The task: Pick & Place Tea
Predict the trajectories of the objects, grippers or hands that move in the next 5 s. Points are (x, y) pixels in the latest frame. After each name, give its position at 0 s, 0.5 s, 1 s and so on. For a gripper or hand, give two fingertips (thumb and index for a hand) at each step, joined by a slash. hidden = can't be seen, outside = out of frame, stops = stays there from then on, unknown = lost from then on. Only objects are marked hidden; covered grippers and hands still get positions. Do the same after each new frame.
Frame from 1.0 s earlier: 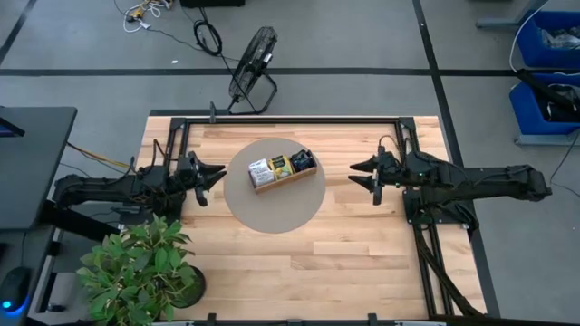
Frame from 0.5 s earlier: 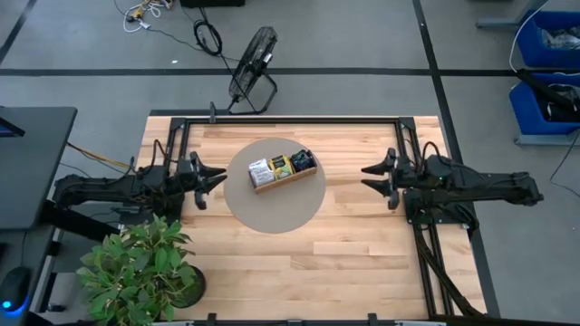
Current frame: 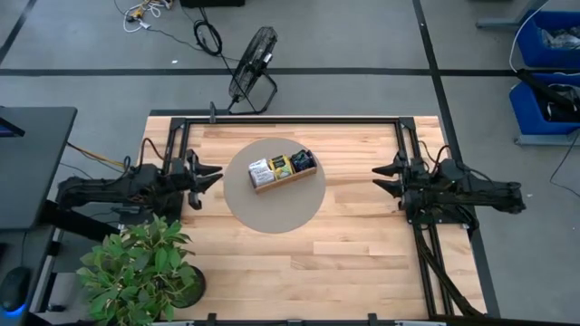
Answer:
human hand: outside outside outside outside outside outside outside outside (0, 306)/(4, 290) (0, 294)/(7, 279) (0, 292)/(9, 275)
robot's left gripper: (222, 168)/(223, 174) (221, 177)/(221, 183) (223, 186)/(222, 193) (225, 192)/(225, 199) stops
robot's right gripper: (372, 181)/(372, 171) (369, 188)/(367, 178) (364, 195)/(362, 185) stops

